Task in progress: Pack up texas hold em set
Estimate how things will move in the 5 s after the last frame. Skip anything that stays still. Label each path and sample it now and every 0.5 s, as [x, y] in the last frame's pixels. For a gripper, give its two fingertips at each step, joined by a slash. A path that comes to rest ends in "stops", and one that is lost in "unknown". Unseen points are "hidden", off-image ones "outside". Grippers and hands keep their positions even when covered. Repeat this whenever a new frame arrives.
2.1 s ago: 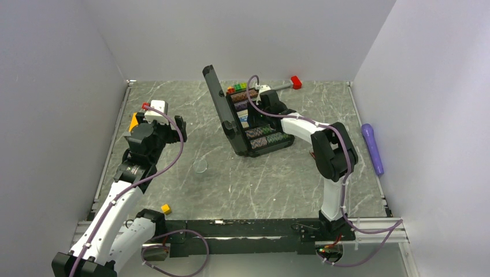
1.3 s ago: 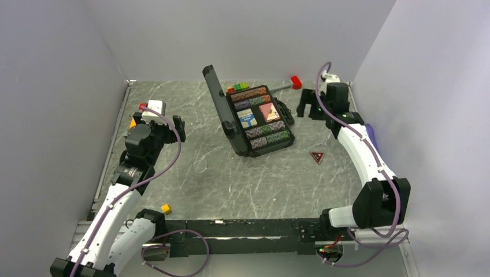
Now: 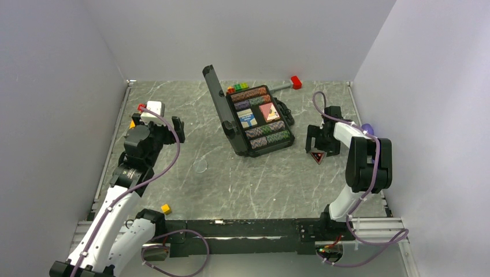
red and black triangular button: [318, 157] [318, 157] [318, 157] [316, 155] [292, 131] [273, 115] [269, 113] stops
robot's right gripper: [308, 152]/[327, 155] [310, 151]/[327, 154] [311, 151]/[326, 154] [309, 149]/[324, 151] [293, 124]/[307, 124] [263, 112]/[275, 110] [262, 109]/[271, 108] [263, 113]/[279, 110] [266, 120]/[280, 116] [266, 117]/[277, 115] [265, 115]/[273, 114]

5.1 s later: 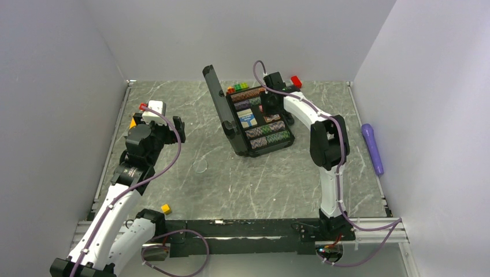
robot's left gripper: [159, 120]/[183, 122] [159, 120]/[183, 122] [159, 120]/[183, 122] [159, 120]/[183, 122] [164, 134]/[187, 134] [188, 157]/[208, 160] [190, 164]/[210, 167] [192, 166]/[210, 168] [195, 165]/[208, 167] [193, 161]/[207, 163] [206, 161]/[218, 169]
robot's right gripper: [265, 115]/[273, 114] [265, 114]/[271, 114] [264, 113]/[271, 114] [258, 112]/[272, 114] [260, 109]/[280, 110] [278, 112]/[299, 114] [277, 113]/[296, 116] [276, 113]/[294, 116] [276, 114]/[294, 117] [276, 123]/[294, 124] [259, 152]/[269, 153]

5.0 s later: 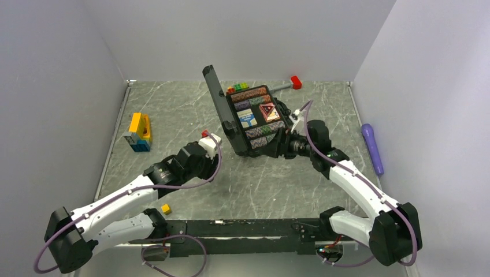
clear round dealer button: hidden hidden hidden [233, 172] [247, 151] [267, 122] [257, 115] [248, 119] stops
robot's left gripper: [205, 161]/[218, 168] [219, 169]/[229, 181] [223, 168]/[232, 181] [217, 163]/[232, 182] [181, 141]/[203, 153] [163, 130]/[186, 135] [166, 131]/[187, 136] [169, 133]/[190, 138] [169, 133]/[189, 138] [169, 133]/[190, 138] [176, 132]/[196, 136]
robot's right gripper: [260, 150]/[271, 151] [235, 172]/[242, 173] [228, 175]/[233, 175] [231, 174]/[232, 174] [249, 157]/[249, 157] [274, 118]/[275, 118] [259, 115]/[260, 115] [249, 117]/[250, 118] [248, 116]/[250, 117] [246, 114]/[254, 116] [255, 111]/[268, 111]

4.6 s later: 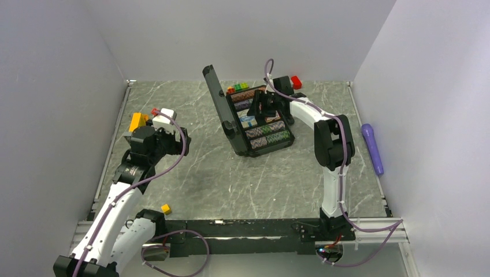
black poker set case: [251, 119] [251, 119] [252, 118] [256, 116] [259, 117] [260, 118] [260, 118] [255, 119] [247, 121] [239, 123] [239, 123]
robot's left gripper: [170, 133]/[190, 138] [183, 128]/[201, 130] [207, 115]/[222, 116] [229, 112]/[243, 115] [243, 115]/[258, 121] [206, 108]/[223, 114] [178, 119]/[197, 123] [177, 121]/[196, 125] [177, 121]/[196, 125] [181, 122]/[199, 126] [197, 121]/[214, 123]
robot's right gripper: [248, 114]/[258, 116] [263, 107]/[276, 107] [288, 109]/[304, 110] [296, 111]/[313, 111] [293, 110]/[311, 111] [303, 107]/[312, 115] [285, 119]/[291, 125] [278, 122]/[287, 126] [250, 148]/[260, 148] [274, 121]/[285, 123] [272, 128]/[279, 133]

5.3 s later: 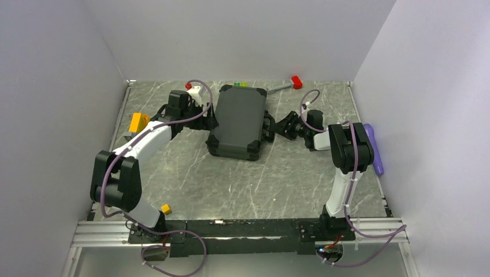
robot's right gripper: [271, 126]/[276, 130] [271, 124]/[273, 127] [267, 121]/[269, 123] [262, 119]/[264, 121] [268, 118]/[271, 119] [268, 123]/[269, 123] [267, 126]/[268, 127] stops

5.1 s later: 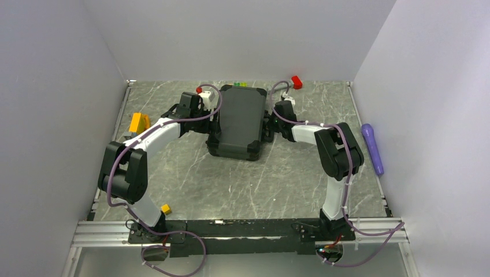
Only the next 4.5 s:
robot's right gripper: [265, 125]/[266, 125] [265, 126]/[266, 127] [259, 136]/[260, 136] [260, 138]/[261, 138] [264, 137]/[266, 138] [263, 134]/[263, 134] [263, 132]/[264, 132] stops

